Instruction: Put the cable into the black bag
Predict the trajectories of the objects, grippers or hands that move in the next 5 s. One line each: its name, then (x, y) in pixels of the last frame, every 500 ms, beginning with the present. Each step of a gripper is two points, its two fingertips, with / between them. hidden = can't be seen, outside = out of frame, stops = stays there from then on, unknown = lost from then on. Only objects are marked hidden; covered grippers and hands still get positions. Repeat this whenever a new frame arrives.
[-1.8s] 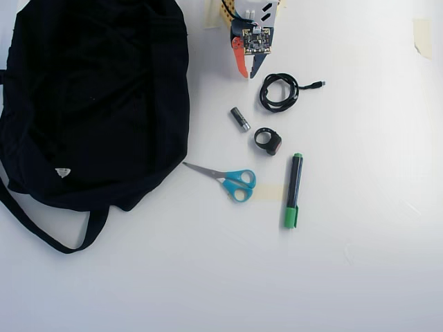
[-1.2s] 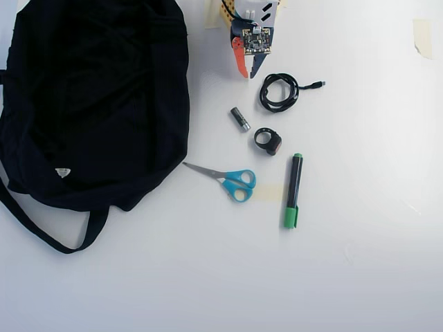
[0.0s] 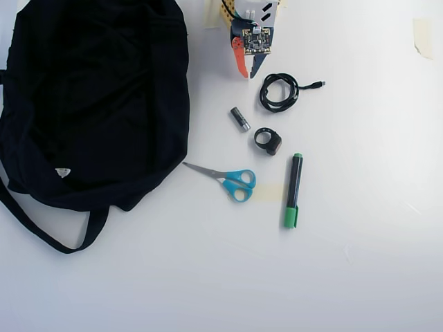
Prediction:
gripper: (251, 81)/(251, 81) (258, 92)/(258, 92) (276, 118)/(276, 118) (303, 167)/(303, 167) (304, 182)/(303, 182) (293, 183)/(293, 183) (292, 128)/(292, 128) (291, 106)/(291, 106) (288, 103)/(288, 103) (287, 95)/(287, 95) (286, 96)/(285, 97)

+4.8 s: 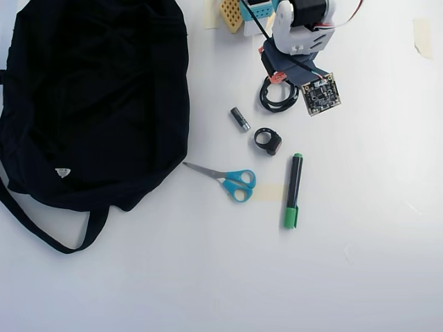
coiled black cable: (282, 92) (282, 92) (282, 92) (282, 92) (282, 92) (282, 92) (288, 92) (298, 91) (308, 91) (307, 77) (271, 75)
gripper: (286, 97)/(286, 97) (283, 101)/(274, 112) (285, 99)/(272, 113) (284, 103)/(272, 117) (284, 104)/(268, 120) (284, 108)/(268, 125) (284, 108)/(273, 120) (284, 108)/(283, 109) (296, 110)/(295, 111) (290, 99)/(289, 100) (256, 98)/(255, 98)

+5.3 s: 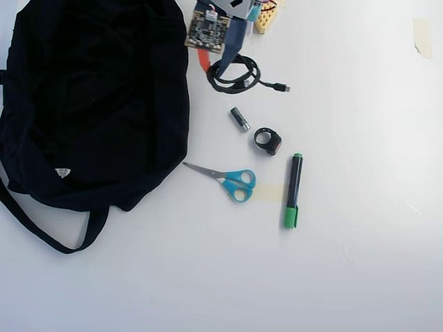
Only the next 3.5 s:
coiled black cable: (237, 75) (132, 71) (79, 76) (75, 78) stops
gripper: (213, 92)/(212, 92) (132, 91)/(130, 90) (56, 63)/(48, 54) (158, 52)/(147, 44) (231, 42)/(231, 42) (266, 73)/(266, 73) (259, 82)/(259, 82) (259, 82)/(258, 82)

